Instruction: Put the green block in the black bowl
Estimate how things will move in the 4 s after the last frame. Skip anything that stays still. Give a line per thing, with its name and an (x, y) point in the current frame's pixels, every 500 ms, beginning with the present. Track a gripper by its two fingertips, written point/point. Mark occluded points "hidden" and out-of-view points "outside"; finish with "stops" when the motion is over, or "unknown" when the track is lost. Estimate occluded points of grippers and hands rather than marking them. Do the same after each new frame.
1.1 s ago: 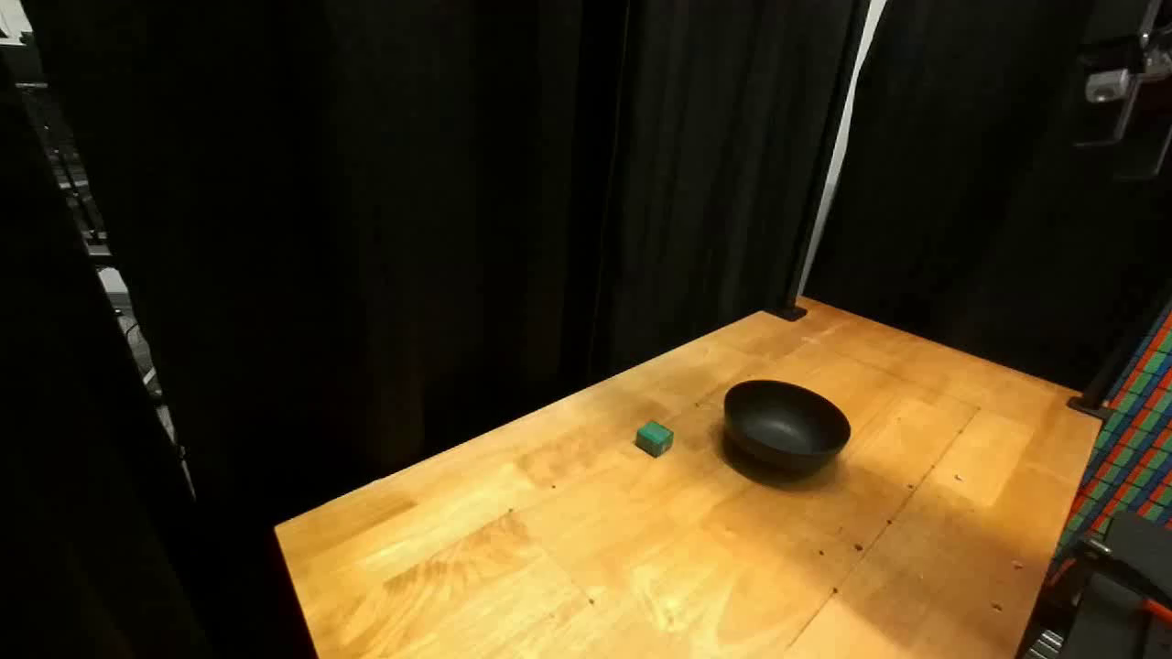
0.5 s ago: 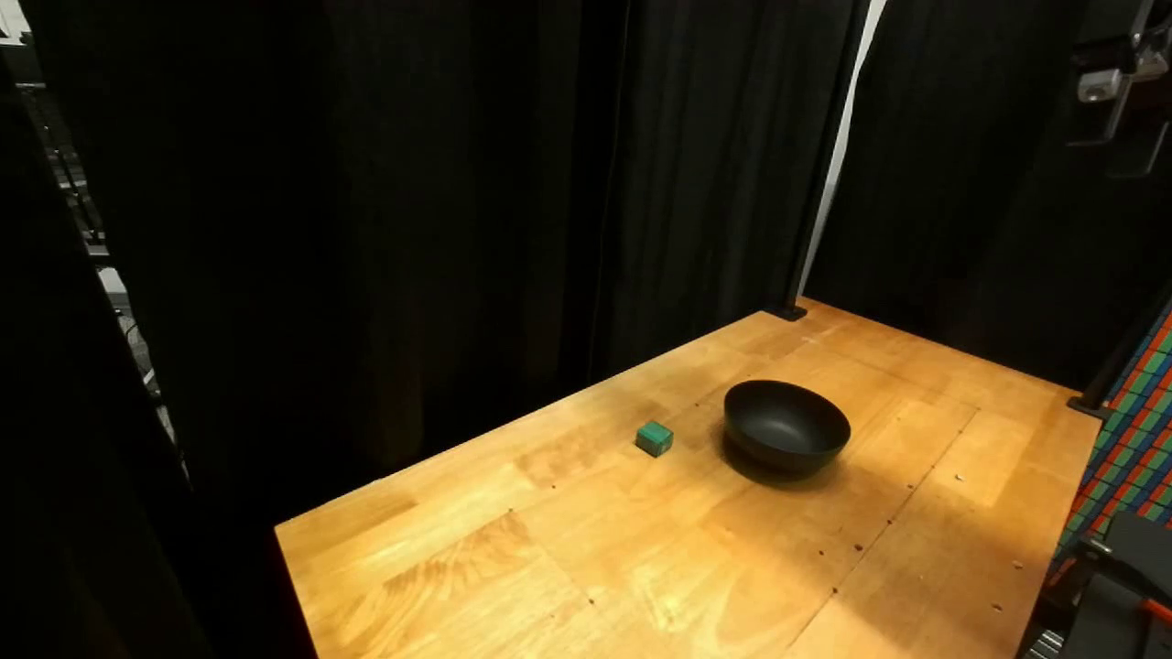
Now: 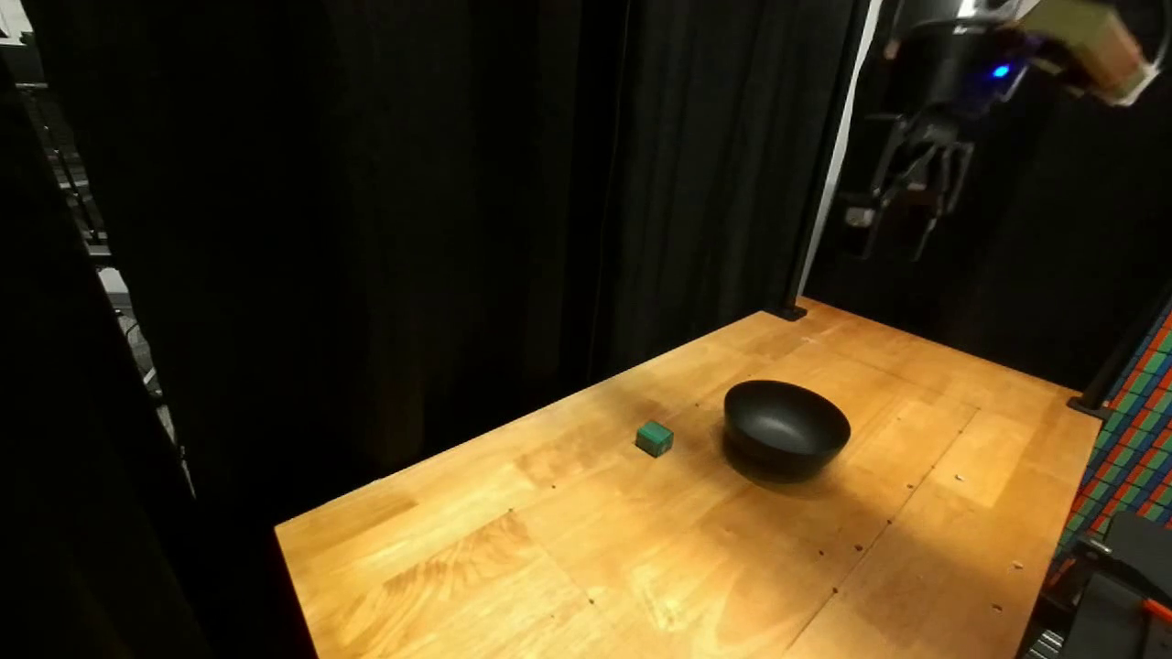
green block: (654, 438) (654, 438) (654, 438) (654, 438) (654, 438) (657, 437) (689, 398) (735, 400) (784, 441)
gripper: (903, 257)/(856, 257) (774, 339)/(725, 356) (739, 386)/(691, 409) (707, 408)/(659, 433) (691, 421)/(644, 446) (675, 434)/(648, 449) (687, 414)/(665, 426) (768, 344)/(743, 354) (834, 302)/(776, 321)

